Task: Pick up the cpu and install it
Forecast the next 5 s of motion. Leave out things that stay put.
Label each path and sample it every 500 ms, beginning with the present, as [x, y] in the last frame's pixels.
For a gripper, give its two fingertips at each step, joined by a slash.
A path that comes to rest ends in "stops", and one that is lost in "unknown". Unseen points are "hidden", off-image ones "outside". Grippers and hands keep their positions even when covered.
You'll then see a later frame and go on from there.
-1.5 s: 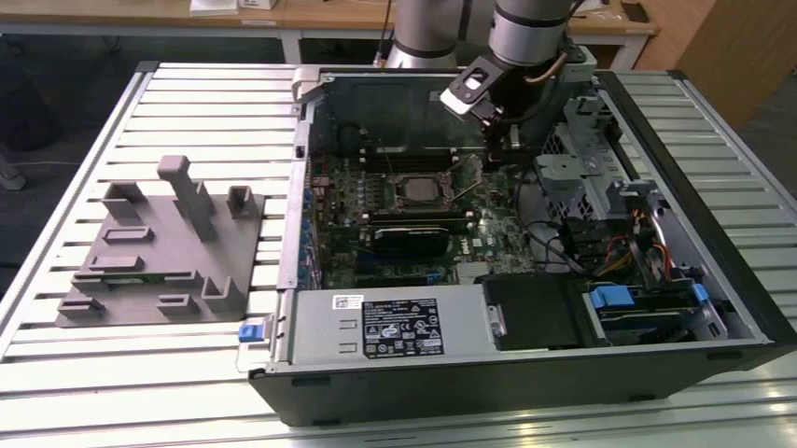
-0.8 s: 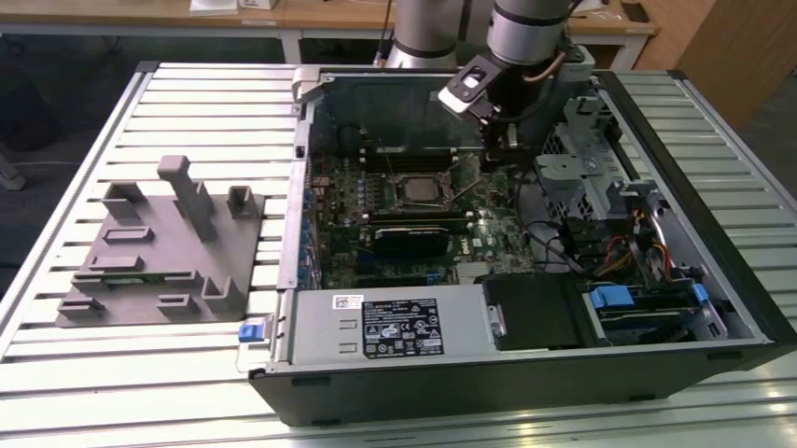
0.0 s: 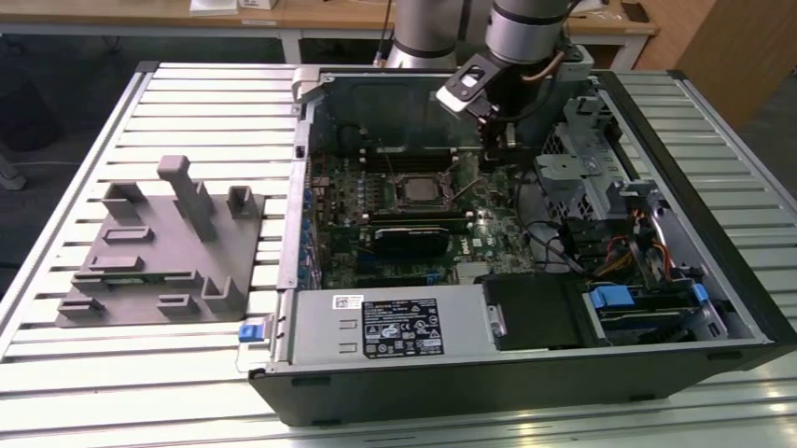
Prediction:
gripper: [484, 174]/[484, 174] [482, 174]/[482, 174] [478, 174]/[478, 174] [476, 174]/[476, 174] [472, 174]/[472, 174] [471, 174]/[471, 174] [470, 174]/[470, 174] [468, 174]/[468, 174] stops

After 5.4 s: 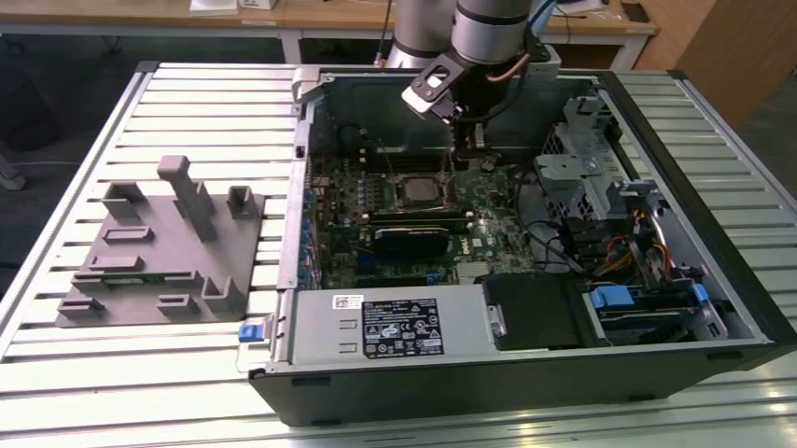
gripper: [458, 175]/[458, 175] [455, 175]/[455, 175] [451, 175]/[451, 175] [449, 176]/[449, 176] [447, 179]/[447, 179] [446, 180]/[446, 180] [443, 181]/[443, 181] [442, 181]/[442, 181] [438, 182]/[438, 181] stops

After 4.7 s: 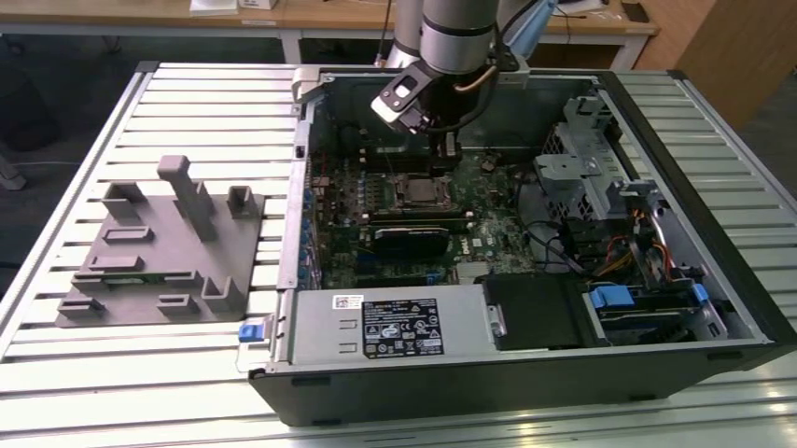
metal CPU socket retention plate: [432, 175] [431, 176] [429, 178] [427, 179] [425, 183] [424, 185] stops
gripper: [435, 182]/[435, 182] [433, 182]/[433, 182] [429, 185]/[429, 184] [424, 188]/[424, 187] [418, 189]/[418, 189] [414, 191]/[414, 191] stops

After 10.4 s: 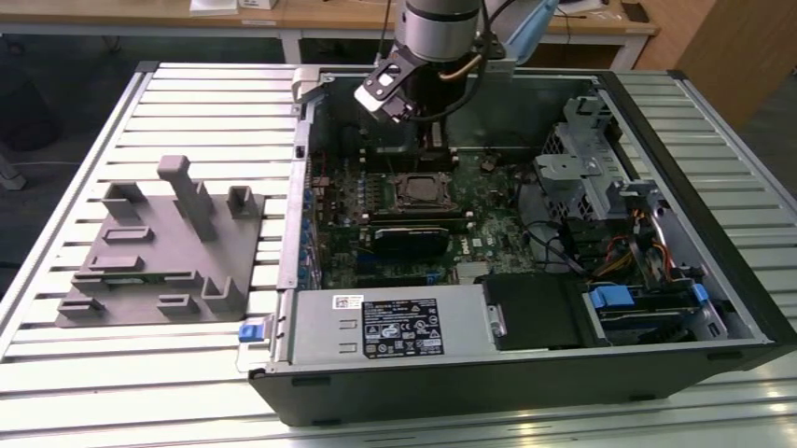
gripper: [424, 175]/[424, 174] [425, 168]/[425, 168] [425, 164]/[425, 163] [426, 160]/[426, 160] stops

